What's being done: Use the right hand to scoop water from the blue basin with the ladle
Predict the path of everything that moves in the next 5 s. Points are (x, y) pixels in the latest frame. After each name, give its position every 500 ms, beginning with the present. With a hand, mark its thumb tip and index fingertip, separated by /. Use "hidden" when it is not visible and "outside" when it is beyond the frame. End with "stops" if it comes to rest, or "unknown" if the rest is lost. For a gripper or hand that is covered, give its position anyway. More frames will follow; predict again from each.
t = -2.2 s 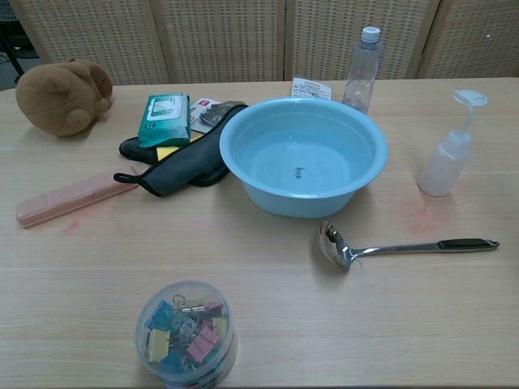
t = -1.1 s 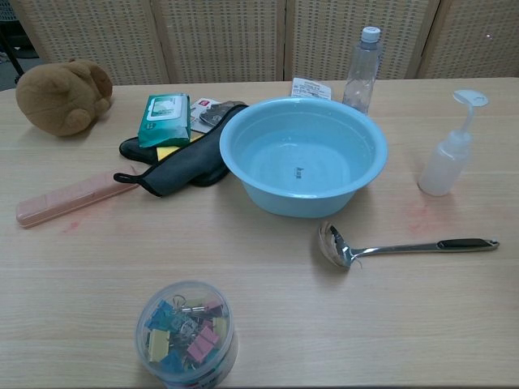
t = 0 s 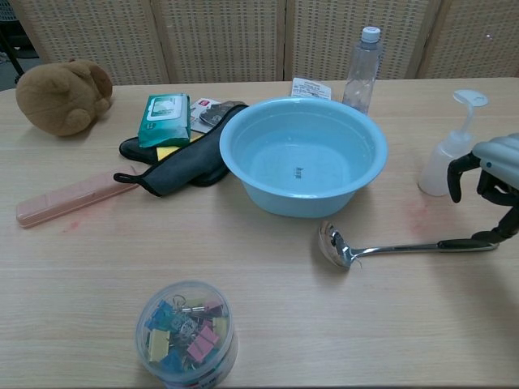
steel ladle with black handle: (399, 247) (399, 247) (399, 247) (399, 247) (399, 247) (399, 247) (397, 250) (391, 241) (380, 219) (338, 123) (340, 74)
right robot hand: (473, 237)/(457, 200) (460, 241)/(448, 219) (452, 248)/(442, 229) (447, 254)/(439, 235) (450, 254)/(442, 238) (451, 251)/(445, 241) (454, 248)/(448, 239) (465, 232)/(457, 222) (465, 200)/(456, 190) (425, 92)/(417, 83) (420, 36)/(414, 26)

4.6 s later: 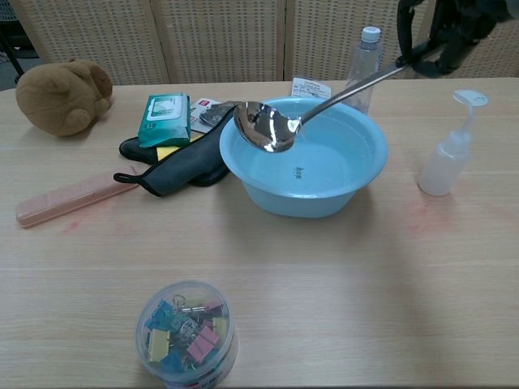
steel ladle with black handle: (328, 100) (343, 67) (349, 86) (350, 95) (353, 108) (353, 124) (342, 140) (344, 152) (339, 130) (345, 104) (352, 84)
right robot hand: (415, 66)/(407, 58) (421, 28)/(415, 18) (414, 50)/(408, 40) (406, 63)/(399, 54) (401, 79)/(394, 72) (401, 99)/(394, 92) (398, 118)/(391, 112) (401, 126)/(392, 114) (404, 102)/(396, 90) (413, 75)/(405, 63) (422, 52)/(413, 42)

